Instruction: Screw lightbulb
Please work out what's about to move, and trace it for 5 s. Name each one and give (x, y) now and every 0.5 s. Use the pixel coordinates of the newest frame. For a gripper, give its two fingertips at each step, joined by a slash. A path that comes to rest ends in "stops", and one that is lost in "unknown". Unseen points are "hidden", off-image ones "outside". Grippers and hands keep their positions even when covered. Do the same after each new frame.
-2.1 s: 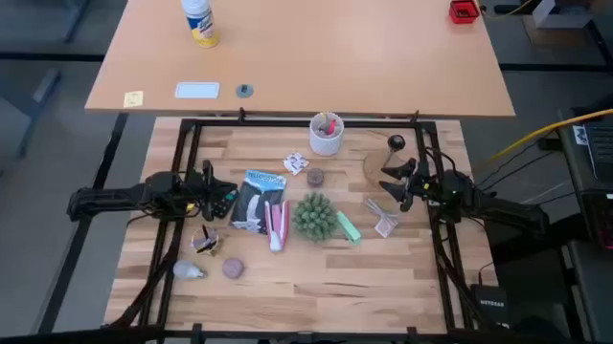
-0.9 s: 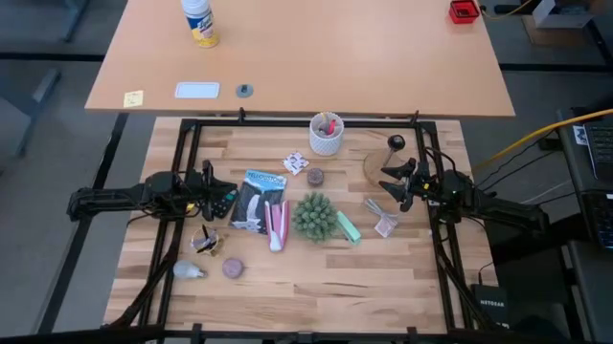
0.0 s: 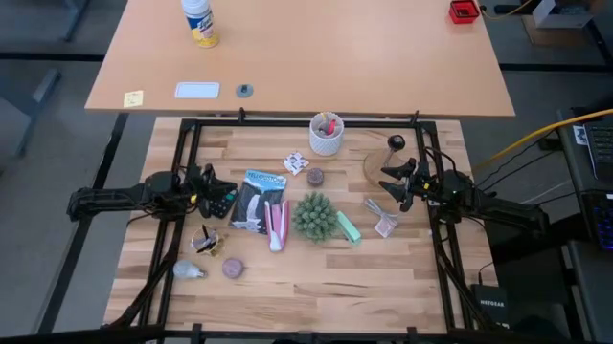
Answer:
gold wire pen holder: (207, 242) (207, 242) (207, 242) (207, 242) (207, 242) (207, 242) (207, 242) (207, 240) (208, 236) (211, 233) (213, 229)
robot's left gripper: (237, 186)/(237, 186) (232, 188)/(232, 188) (202, 189)/(202, 189) (208, 221)/(208, 221) (190, 268)/(190, 268) (183, 300)/(183, 300) (186, 307)/(186, 307) (191, 281)/(191, 281) (200, 276)/(200, 276) (196, 274)/(199, 283) (196, 269)/(197, 281)

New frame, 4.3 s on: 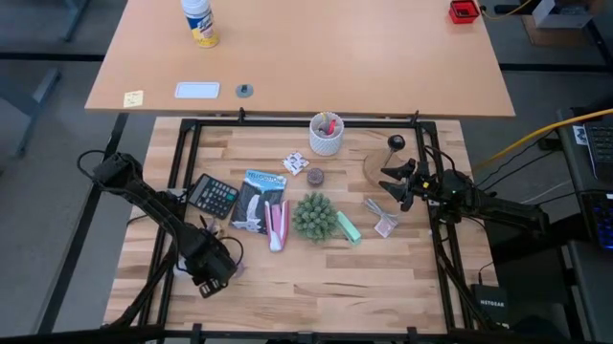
white light bulb: (189, 270) (189, 270) (189, 270) (189, 270) (189, 270) (186, 273) (188, 278) (193, 284) (208, 296) (238, 289) (256, 272)
robot's left gripper: (197, 276)/(199, 281) (196, 272)/(198, 284) (195, 263)/(195, 275) (197, 264)/(196, 277) (197, 264)/(198, 276) (195, 266)/(194, 279) (195, 267)/(195, 277) (202, 277)/(204, 286) (216, 293)/(219, 302) (251, 283)/(254, 291) (277, 258)/(278, 267)

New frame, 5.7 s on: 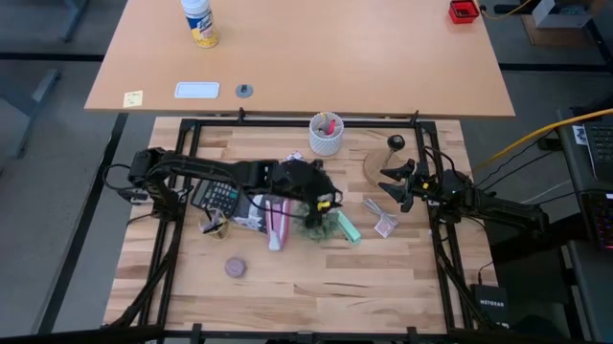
white light bulb: hidden (340, 187) (355, 179) (353, 176) (350, 174) (346, 173) (337, 177) (340, 182) (360, 186) (360, 185) (348, 185)
green artificial succulent: (315, 217) (315, 217) (316, 218) (316, 217) (317, 217) (317, 217) (316, 220) (317, 222) (321, 235) stops
robot's left gripper: (342, 195)/(342, 205) (356, 182)/(357, 192) (367, 172)/(367, 182) (364, 161)/(364, 169) (360, 176)/(356, 183) (354, 182)/(349, 186) (346, 186)/(341, 191) (348, 186)/(341, 194) (354, 179)/(352, 191) (358, 168)/(366, 176) (345, 180)/(355, 184)
robot's right gripper: (379, 183)/(381, 172) (379, 183)/(381, 171) (379, 183)/(381, 171) (379, 187)/(379, 176) (381, 183)/(380, 176) (381, 177)/(381, 171) (380, 178)/(381, 172) (380, 178)/(381, 172) (380, 179)/(381, 172) (381, 177)/(381, 171) (382, 171)/(383, 167)

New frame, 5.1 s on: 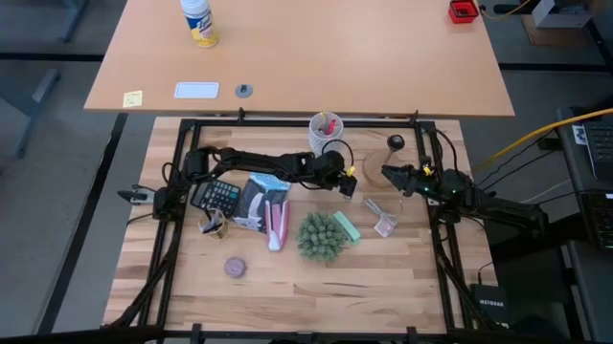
lamp socket with round wooden base: (385, 163) (385, 163) (385, 163) (385, 163) (385, 163) (384, 163) (379, 165) (374, 168) stops
bundled power cord with tag: (382, 218) (382, 218) (382, 218) (382, 218) (382, 218) (380, 219) (377, 221) (370, 226) stops
robot's left gripper: (343, 182)/(353, 186) (336, 187)/(347, 188) (344, 183)/(354, 184) (344, 175)/(353, 179) (347, 181)/(356, 187) (347, 180)/(355, 187) (346, 182)/(354, 190) (338, 185)/(346, 192) (333, 183)/(342, 190) (326, 177)/(335, 183) (326, 165)/(336, 171)
robot's right gripper: (382, 171)/(383, 167) (382, 171)/(383, 168) (381, 172)/(382, 168) (376, 177)/(379, 173) (373, 178)/(379, 175) (371, 179)/(380, 178) (361, 182)/(370, 181) (349, 188)/(358, 184) (348, 195)/(355, 192) stops

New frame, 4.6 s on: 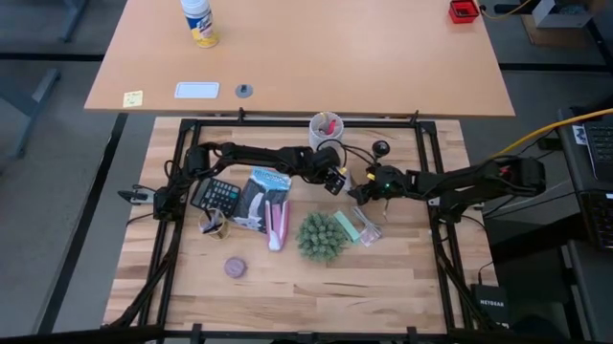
white light bulb: (343, 179) (342, 179) (342, 180) (341, 181) (340, 181) (341, 182) (344, 183) (346, 183) (347, 180) (355, 169) (371, 153)
robot's left gripper: (325, 174)/(335, 181) (330, 162)/(340, 168) (326, 160)/(336, 167) (327, 173)/(335, 182) (330, 177)/(338, 186) (335, 183)/(342, 192) (336, 185)/(342, 194) (337, 185)/(343, 195) (340, 186)/(345, 192) (350, 175)/(355, 181) (370, 157)/(375, 163)
robot's right gripper: (348, 192)/(357, 188) (345, 194)/(354, 190) (339, 198)/(347, 193) (340, 197)/(345, 190) (349, 190)/(352, 182) (354, 186)/(356, 178) (354, 185)/(356, 178) (355, 184)/(356, 176) (367, 177)/(367, 168) (382, 165)/(384, 156) (387, 156)/(392, 148)

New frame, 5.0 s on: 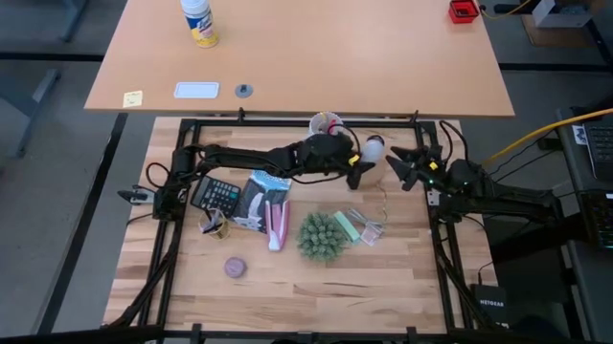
white light bulb: (371, 153) (374, 136) (373, 128) (371, 124) (375, 123) (379, 122) (380, 125) (379, 128) stops
robot's left gripper: (370, 157)/(375, 163) (375, 137)/(379, 145) (375, 127)/(380, 135) (374, 123)/(379, 131) (375, 118)/(380, 126) (383, 118)/(388, 126) (383, 121)/(387, 129) (384, 129)/(388, 137) (385, 132)/(389, 140) stops
robot's right gripper: (387, 156)/(392, 148) (396, 142)/(405, 136) (394, 140)/(405, 134) (394, 129)/(407, 124) (391, 124)/(405, 118) (392, 123)/(405, 117) (390, 127)/(404, 121) (390, 127)/(404, 121) (395, 125)/(408, 119) (397, 126)/(407, 118) (386, 121)/(398, 113)

